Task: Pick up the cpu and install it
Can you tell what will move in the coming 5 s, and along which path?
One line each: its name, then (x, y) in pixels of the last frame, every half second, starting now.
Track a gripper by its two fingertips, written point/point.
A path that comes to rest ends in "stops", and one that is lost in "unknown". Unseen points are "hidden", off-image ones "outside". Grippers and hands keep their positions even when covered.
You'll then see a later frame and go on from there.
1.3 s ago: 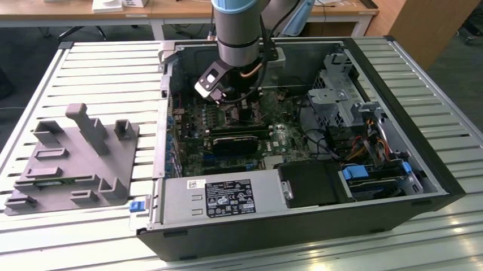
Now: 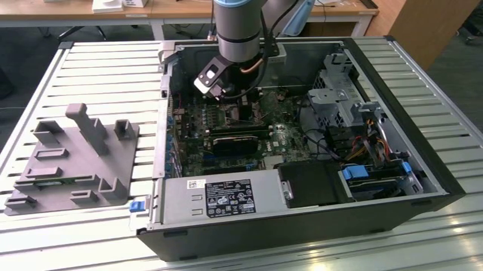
gripper: (244, 125)/(241, 109) (244, 122)/(242, 109) (243, 118)/(242, 113) (243, 115)/(243, 115) (243, 115)/(242, 114) (242, 114)/(242, 114) (242, 113)/(242, 113) stops

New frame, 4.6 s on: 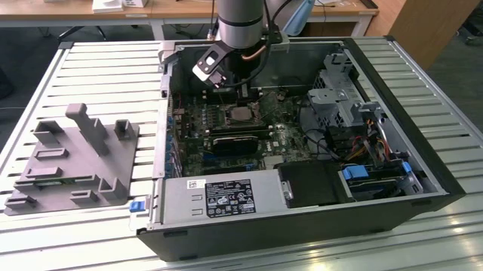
gripper: (242, 110)/(242, 110) (242, 110)/(242, 110) (242, 107)/(242, 107) (242, 103)/(242, 103) (243, 104)/(243, 104) (243, 104)/(243, 104) (246, 104)/(246, 104) (248, 103)/(248, 103) (248, 100)/(248, 100) (250, 100)/(250, 100) (253, 100)/(253, 100)

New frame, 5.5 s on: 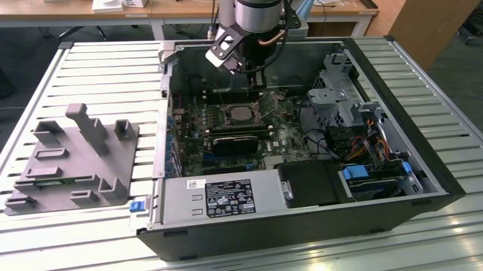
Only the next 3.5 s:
gripper: (253, 100)/(253, 100) (254, 101)/(254, 101) (257, 101)/(257, 101) (259, 100)/(259, 100) (263, 99)/(263, 99) (268, 99)/(268, 99) (271, 99)/(271, 99) (274, 99)/(273, 99)

